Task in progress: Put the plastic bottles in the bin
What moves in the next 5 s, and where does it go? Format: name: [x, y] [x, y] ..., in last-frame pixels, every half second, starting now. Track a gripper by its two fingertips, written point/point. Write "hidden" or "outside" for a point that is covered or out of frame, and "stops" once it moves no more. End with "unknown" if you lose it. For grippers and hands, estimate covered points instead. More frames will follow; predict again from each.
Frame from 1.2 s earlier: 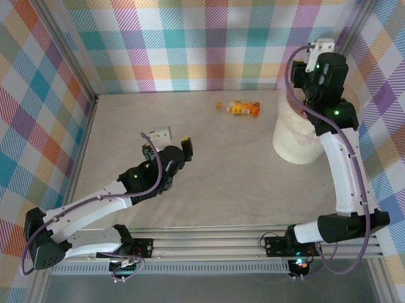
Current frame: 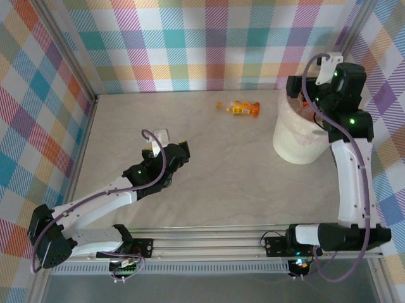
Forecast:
orange plastic bottle: [240, 108] [240, 108] [240, 108] [240, 108] [240, 108] [243, 108] [247, 108] [245, 115] [238, 119] [242, 114] [247, 115]
robot's left gripper: [154, 147]/[180, 143] [169, 142]/[193, 139] [190, 118]/[213, 116] [209, 101]/[229, 98] [221, 95]/[238, 101] [226, 101]/[237, 114] [230, 111]/[235, 118] [230, 123]/[233, 127] [216, 131]/[220, 135] [221, 135]/[226, 139] [227, 139]/[231, 143]
robot's right gripper: [294, 78]/[324, 78] [266, 81]/[280, 88] [266, 83]/[277, 89] [267, 92]/[281, 96] [263, 101]/[276, 103] [262, 104]/[277, 104] [262, 104]/[277, 105] [263, 107]/[278, 108] [260, 116]/[272, 120] [254, 113]/[264, 124] [246, 106]/[254, 114]

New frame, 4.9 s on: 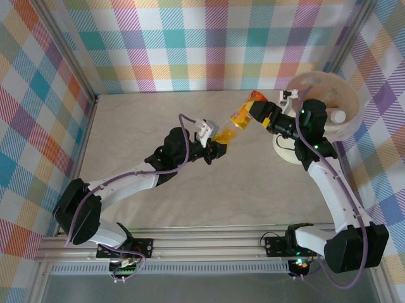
orange plastic bottle: [245, 114] [255, 116] [298, 75] [316, 80] [329, 86] [326, 91] [325, 92] [325, 92] [325, 92] [324, 89] [323, 87]
robot's left gripper: [225, 139]/[229, 143] [232, 139]/[236, 144] [211, 128]/[229, 142] [189, 132]/[211, 143] [182, 132]/[205, 141] [174, 131]/[197, 137] [172, 132]/[196, 137] [170, 132]/[193, 137] [129, 135]/[155, 131] [104, 166]/[127, 157] [122, 157]/[143, 153]
robot's right gripper: [247, 106]/[255, 114] [249, 105]/[256, 110] [294, 63]/[308, 63] [336, 59]/[355, 57] [314, 75]/[343, 68] [309, 84]/[340, 81] [306, 74]/[334, 73] [294, 75]/[320, 72] [273, 129]/[294, 126] [274, 152]/[295, 157] [272, 146]/[292, 148]

